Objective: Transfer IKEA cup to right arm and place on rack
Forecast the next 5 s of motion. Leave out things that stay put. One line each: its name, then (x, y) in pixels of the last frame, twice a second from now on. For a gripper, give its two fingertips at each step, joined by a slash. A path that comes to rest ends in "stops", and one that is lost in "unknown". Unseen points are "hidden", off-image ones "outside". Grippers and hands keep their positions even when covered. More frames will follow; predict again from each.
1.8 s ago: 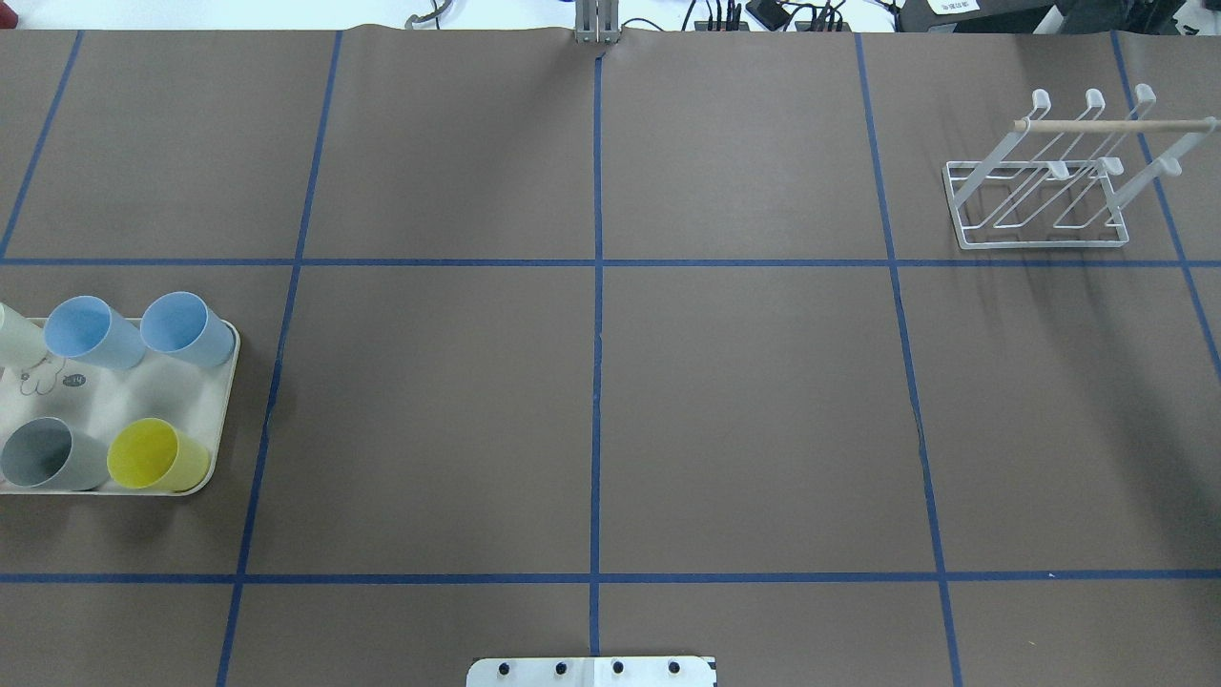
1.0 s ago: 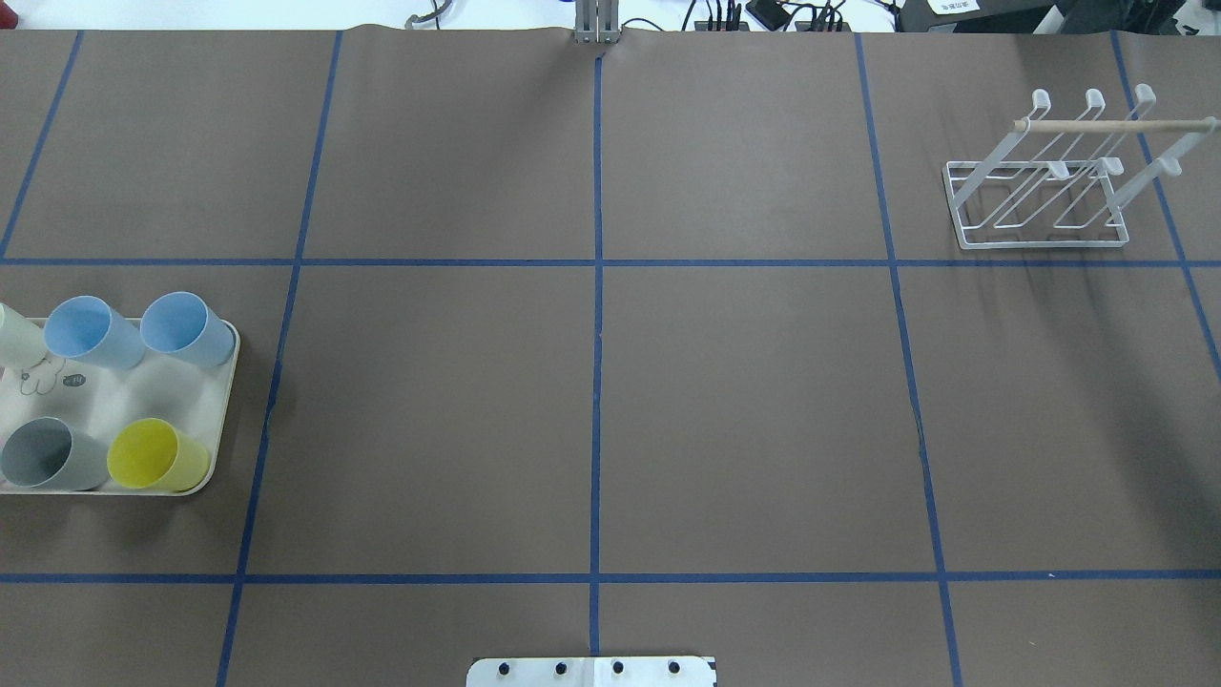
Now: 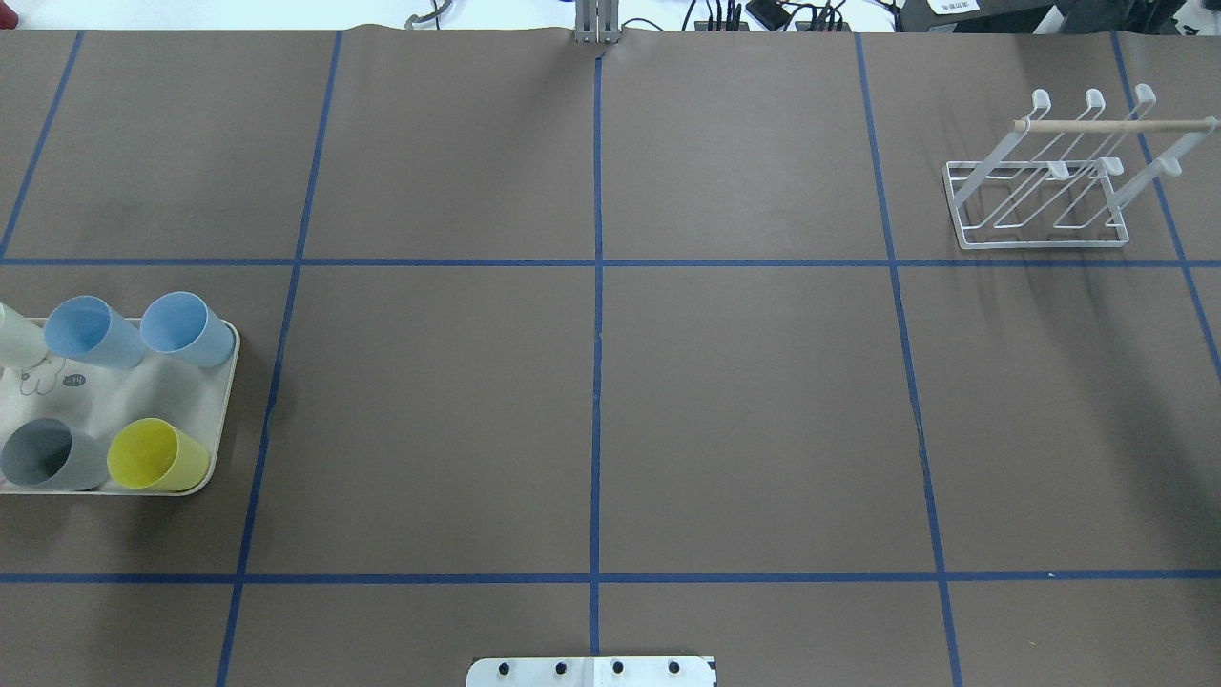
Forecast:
white cup: (10, 336) (10, 336) (10, 336) (13, 318) (8, 267) (49, 198) (223, 150) (533, 158) (637, 159) (647, 151) (665, 155)
robot's left gripper: outside outside outside outside outside outside (208, 168)/(211, 167) (559, 196)/(560, 194) (610, 198)/(610, 195) (620, 192)/(620, 188) (639, 196)/(639, 193)
robot's right gripper: outside outside outside outside outside (1198, 196)/outside (1046, 144)/(1111, 155) (868, 126)/(924, 169) (781, 92)/(808, 179) (758, 96)/(758, 206) (722, 138)/(721, 246)

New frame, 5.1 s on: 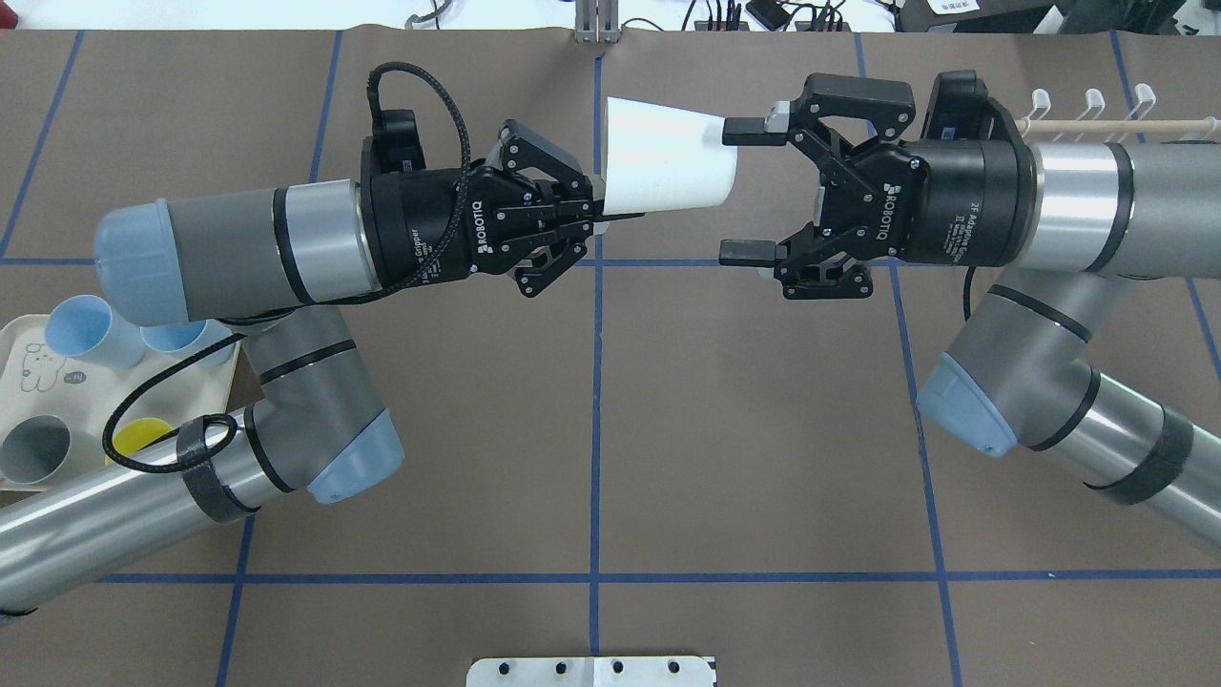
white cup: (668, 156) (683, 185) (689, 192) (691, 193) (699, 194) (744, 209) (824, 185) (945, 136) (1056, 140) (1087, 173) (1091, 177)
robot's left gripper: (641, 200)/(642, 197) (658, 229)/(658, 226) (663, 234)/(663, 230) (664, 235)/(664, 232) (656, 263)/(660, 207) (625, 275)/(632, 180) (585, 238)/(601, 155) (559, 218)/(586, 145) (550, 224)/(577, 154) (541, 231)/(567, 163) (538, 234)/(564, 166)
robot's right gripper: (721, 138)/(719, 247) (724, 133)/(720, 240) (721, 155)/(716, 245) (717, 166)/(713, 241) (723, 167)/(718, 242) (771, 186)/(760, 257) (841, 168)/(840, 220) (945, 125)/(974, 154) (1062, 125)/(1111, 135) (1083, 162)/(1138, 165) (1083, 169)/(1139, 171)

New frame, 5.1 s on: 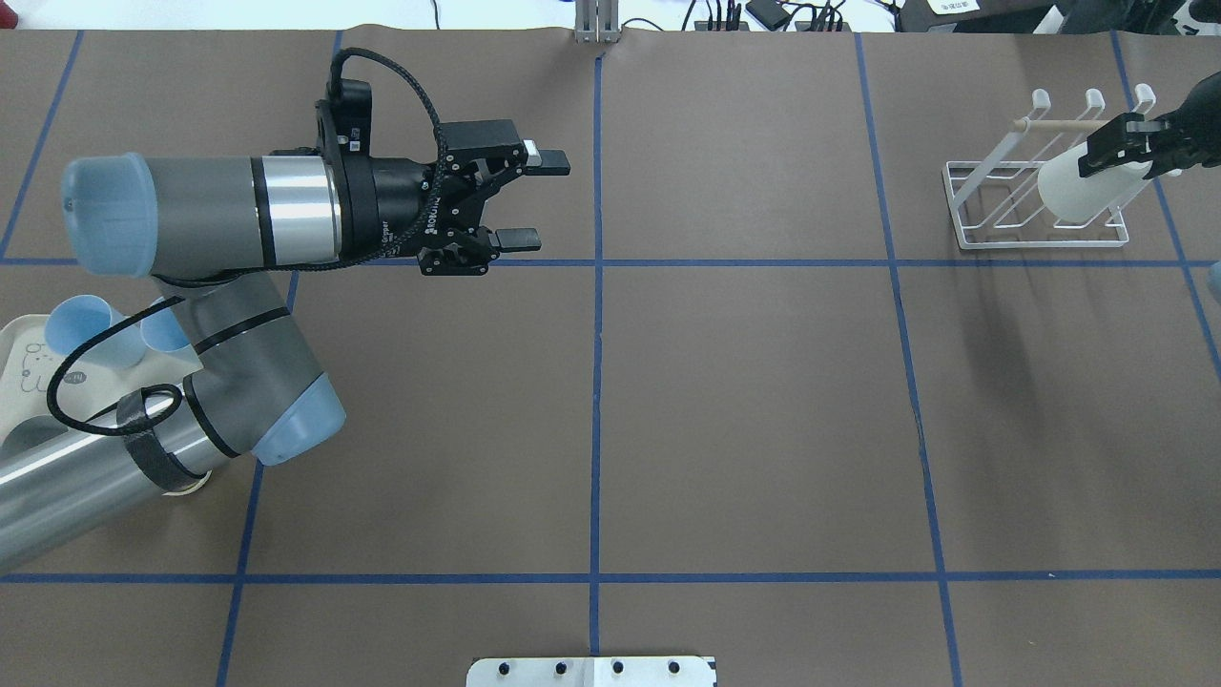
white cup: (1091, 177) (1091, 177) (1087, 183) (1062, 194) (1045, 202) stops
robot's left gripper: (539, 234)/(565, 166) (539, 234)/(565, 166) (541, 233)/(567, 164) (540, 230)/(566, 161) (387, 204)/(415, 161) (153, 211)/(192, 218) outside/(56, 246) outside/(46, 259) (7, 282)/(63, 300) (32, 304)/(82, 318) (73, 324)/(86, 327)
robot's right gripper: (1085, 169)/(1140, 170) (1083, 163)/(1139, 164) (1080, 174)/(1135, 174) (1053, 176)/(1126, 175) (1030, 173)/(1105, 177) (982, 198)/(1056, 208) (977, 209)/(1051, 218) stops

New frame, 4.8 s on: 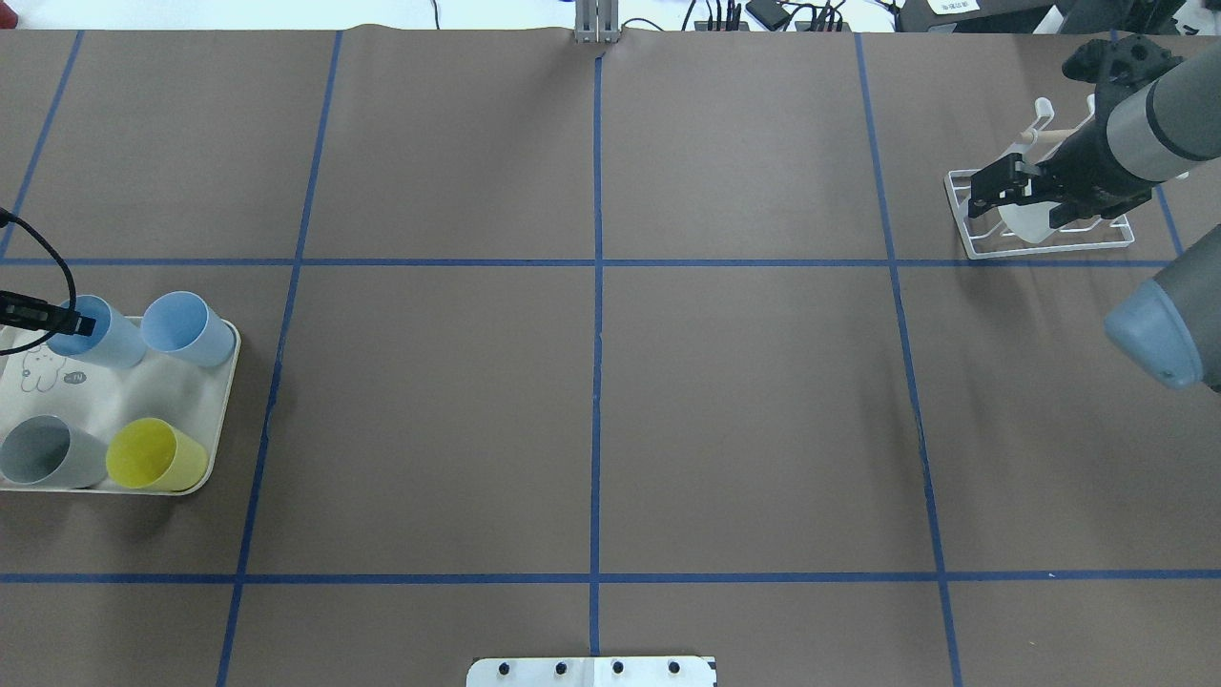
light blue cup: (94, 332) (83, 319) (115, 260) (152, 194) (387, 181) (555, 184) (562, 133) (570, 114) (610, 139) (638, 158) (651, 166)
robot's left gripper: (57, 318)/(92, 327) (66, 316)/(67, 316) (5, 271)/(7, 271) (86, 206)/(88, 205) (366, 201)/(368, 200) (533, 223)/(534, 221) (534, 174)/(534, 171) (545, 150)/(545, 147) (593, 188)/(593, 185) (619, 205)/(618, 202) (629, 213)/(629, 210)
robot's right gripper: (973, 211)/(1048, 220) (973, 212)/(1048, 221) (971, 209)/(1046, 218) (922, 200)/(996, 216) (792, 175)/(864, 216) (700, 130)/(762, 208) (709, 75)/(730, 187) (740, 64)/(733, 178) (739, 95)/(725, 201) (711, 124)/(701, 226) (698, 128)/(688, 230)

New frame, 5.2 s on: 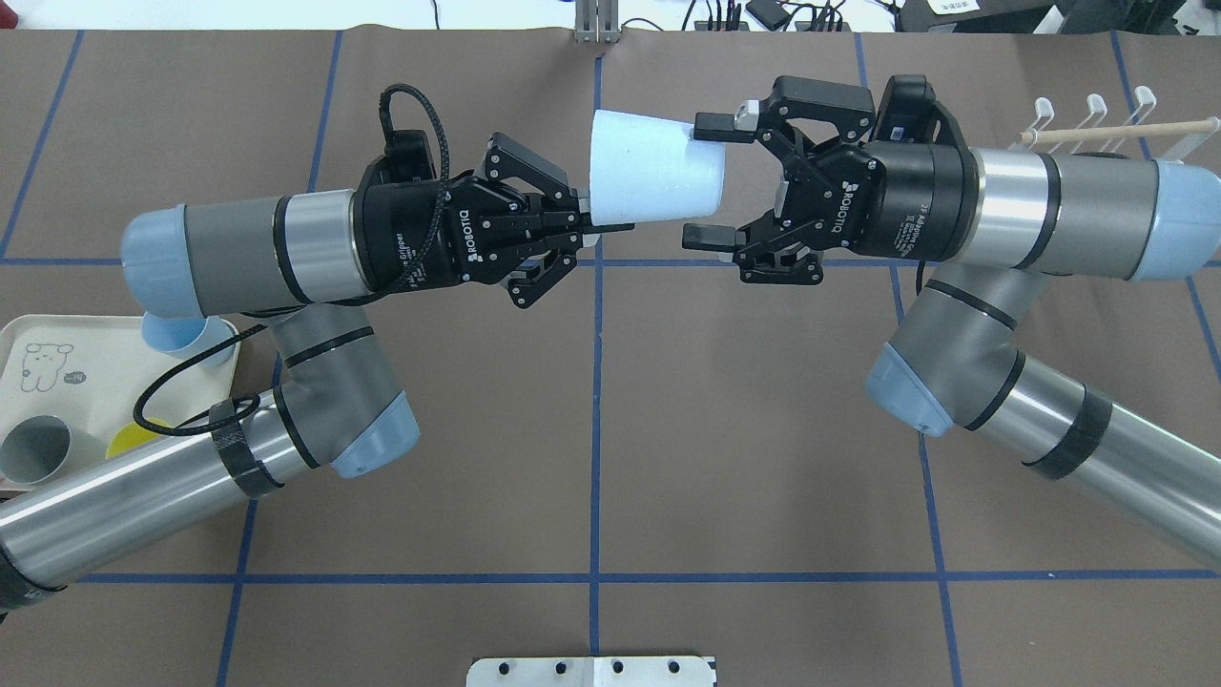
light blue cup: (654, 168) (659, 176) (661, 175) (664, 172) (709, 149) (821, 114) (1009, 120) (1138, 139) (1187, 154) (1174, 156) (1160, 158)
robot's left gripper: (632, 214)/(632, 211) (637, 219)/(637, 216) (637, 226)/(636, 208) (615, 250)/(609, 167) (569, 224)/(562, 149) (543, 193)/(540, 120) (539, 194)/(539, 124) (536, 198)/(537, 128) (531, 204)/(533, 121) (525, 206)/(537, 131) (523, 207)/(537, 133)
robot's right gripper: (693, 132)/(683, 232) (681, 145)/(674, 222) (683, 147)/(675, 222) (687, 146)/(679, 220) (730, 125)/(724, 192) (826, 94)/(842, 144) (1005, 92)/(1039, 124) (1158, 128)/(1211, 134) (1187, 137)/outside (1159, 136)/(1213, 136) (1147, 140)/(1201, 139)

